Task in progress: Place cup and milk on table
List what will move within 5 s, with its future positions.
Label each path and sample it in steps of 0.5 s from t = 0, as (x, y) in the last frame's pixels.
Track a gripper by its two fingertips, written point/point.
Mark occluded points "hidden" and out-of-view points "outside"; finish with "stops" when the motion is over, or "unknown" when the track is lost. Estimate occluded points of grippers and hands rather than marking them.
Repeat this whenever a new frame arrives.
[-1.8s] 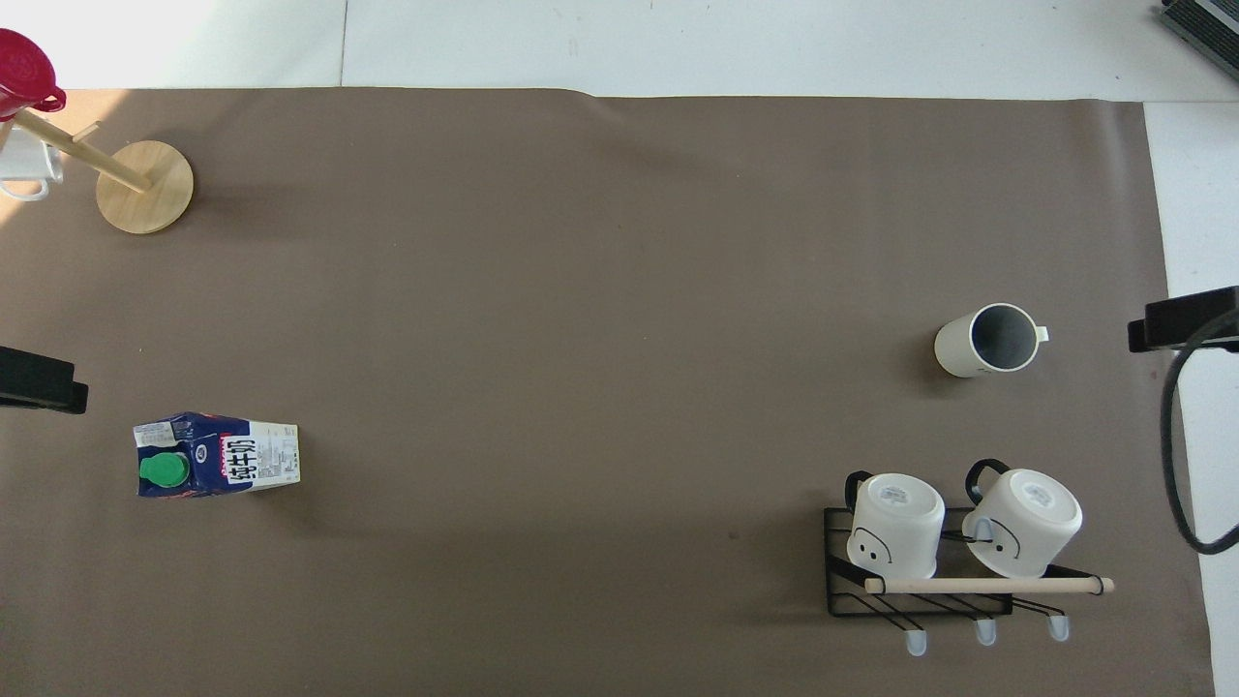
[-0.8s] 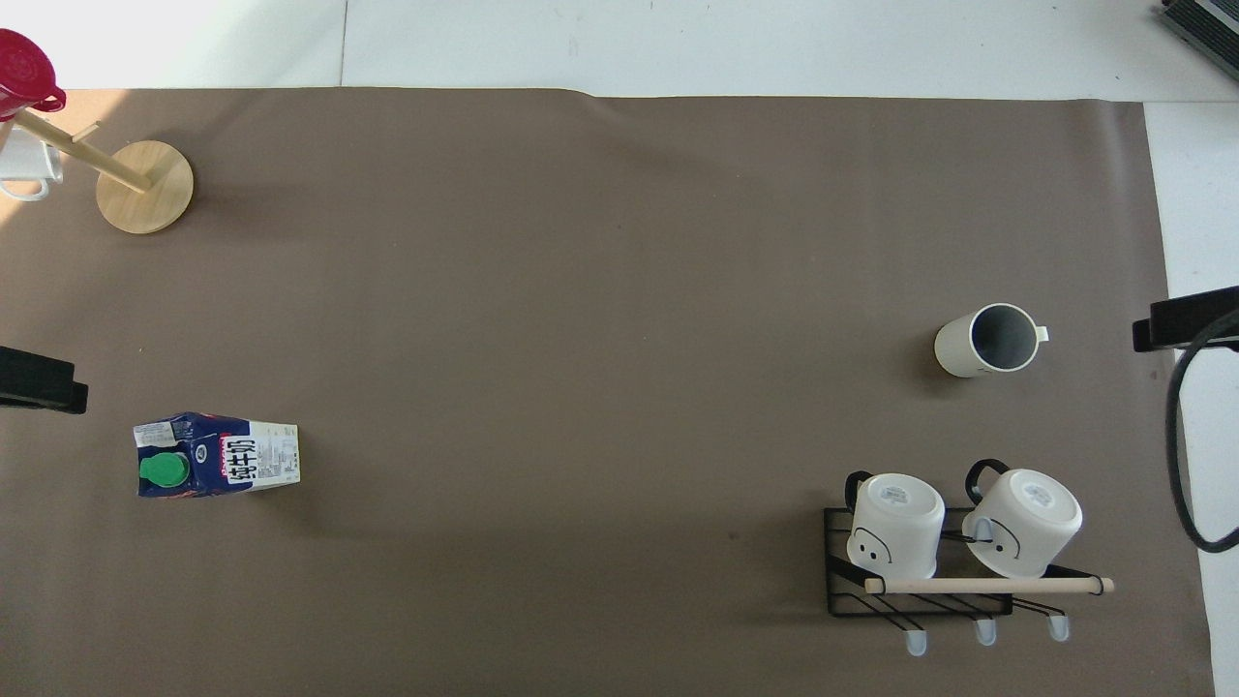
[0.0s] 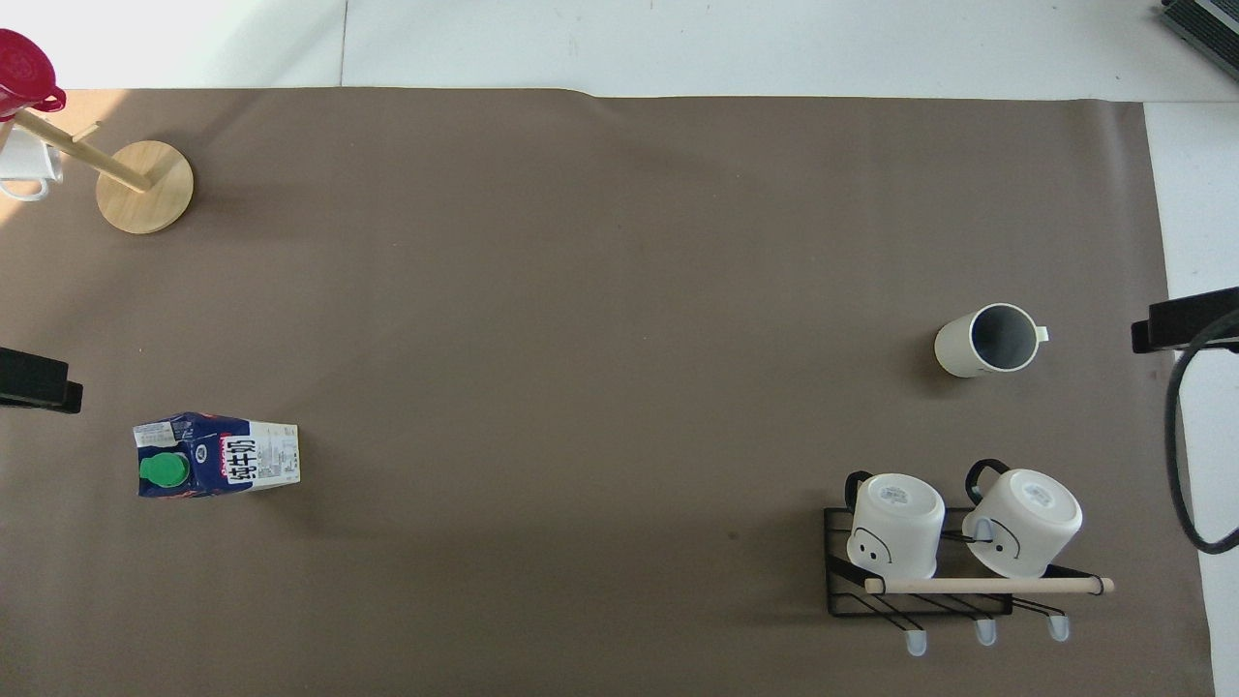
robot's left gripper: (65, 399)/outside (102, 403)/outside (152, 420)/(48, 428) (174, 454)/(75, 455) (192, 464)/(97, 463) (202, 464)/(110, 462) (216, 463)/(128, 460) (220, 465)/(133, 461) (215, 463)/(142, 458) (208, 461)/(154, 455) (203, 459)/(161, 454)
robot's right gripper: outside/(1143, 337) outside/(1144, 318) (1215, 299)/(1101, 294) (1128, 296)/(1030, 294) (1066, 318)/(980, 316) (1032, 332)/(953, 331) (1027, 342)/(952, 342) (1007, 344)/(936, 344) (989, 350)/(930, 350) (959, 351)/(953, 351) (957, 349)/(954, 349)

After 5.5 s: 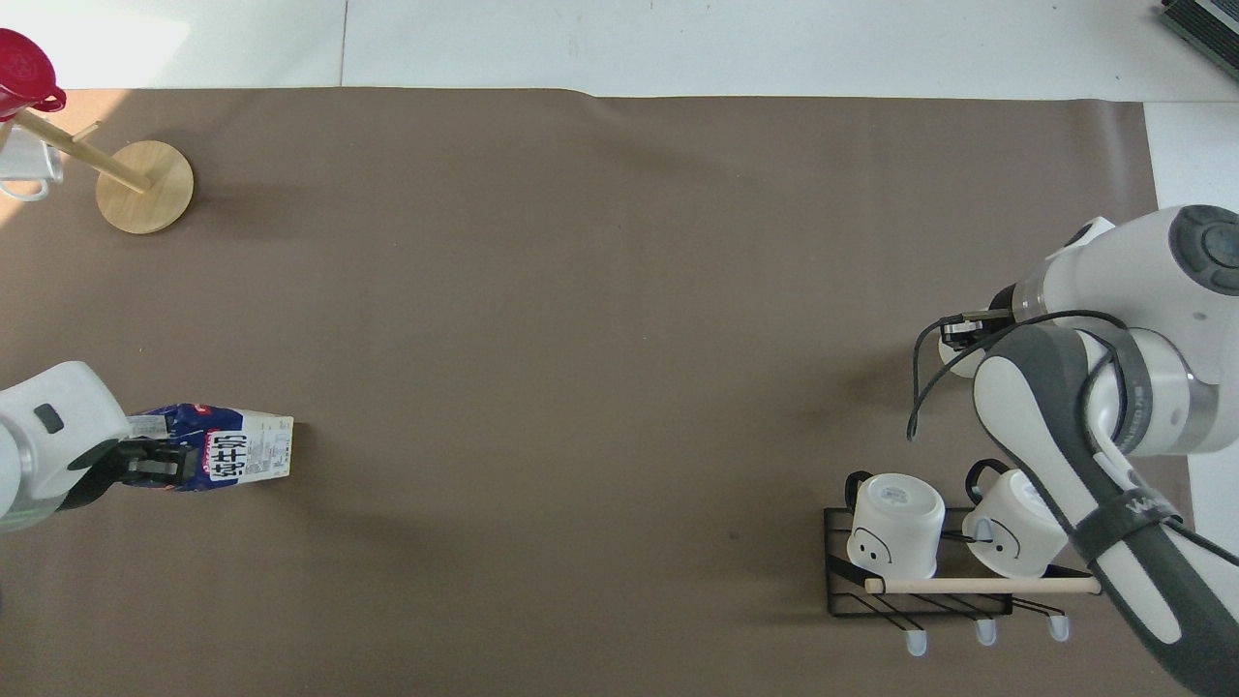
blue and white milk carton: (203, 447) (173, 434) (137, 428) (135, 422) (152, 421) (188, 422) (192, 422) (192, 422) (218, 425) (277, 447) (340, 471)
white cup with dark interior: (989, 339) (947, 326) (863, 348) hidden hidden hidden hidden (531, 456) hidden hidden (529, 455)
robot's left gripper: (187, 453)/(145, 448) (142, 441)/(96, 436) (96, 435)/(46, 430) (95, 429)/(45, 423) (120, 428)/(69, 424) (167, 428)/(116, 426) (166, 428)/(116, 426) (167, 428)/(116, 426) (194, 429)/(144, 430) (247, 437)/(198, 442) (328, 470)/(282, 475)
robot's right gripper: (960, 345)/(956, 345) (911, 331)/(908, 331) (802, 356)/(798, 356) (706, 388)/(702, 389) (628, 422)/(625, 422) (537, 444)/(533, 445) (522, 455)/(518, 455) (517, 457)/(493, 460) (531, 442)/(466, 447) (625, 391)/(538, 383) (774, 358)/(684, 335)

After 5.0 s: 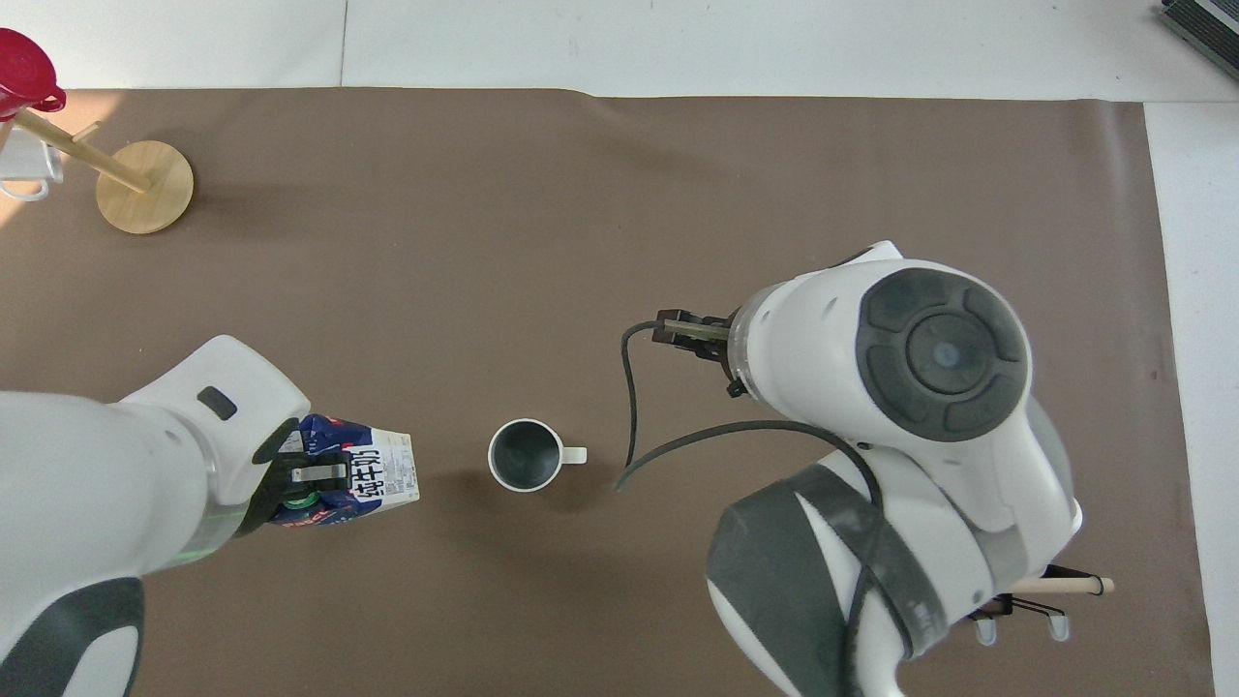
blue and white milk carton: (339, 470) (378, 480) (391, 472) (401, 466) (415, 464) stops
robot's left gripper: (325, 469)/(278, 475) (373, 479)/(330, 483) (383, 470)/(343, 475) (393, 466)/(354, 470) (409, 464)/(371, 468) (413, 463)/(375, 467) (425, 460)/(369, 466) (430, 467)/(339, 476) (298, 435)/(187, 446) (156, 414)/(31, 425) (162, 418)/(40, 428)
robot's right gripper: (769, 360)/(679, 337) (964, 299)/(866, 274) (1081, 324)/(966, 306) (1132, 346)/(1012, 332) (1168, 349)/(1050, 335) stops

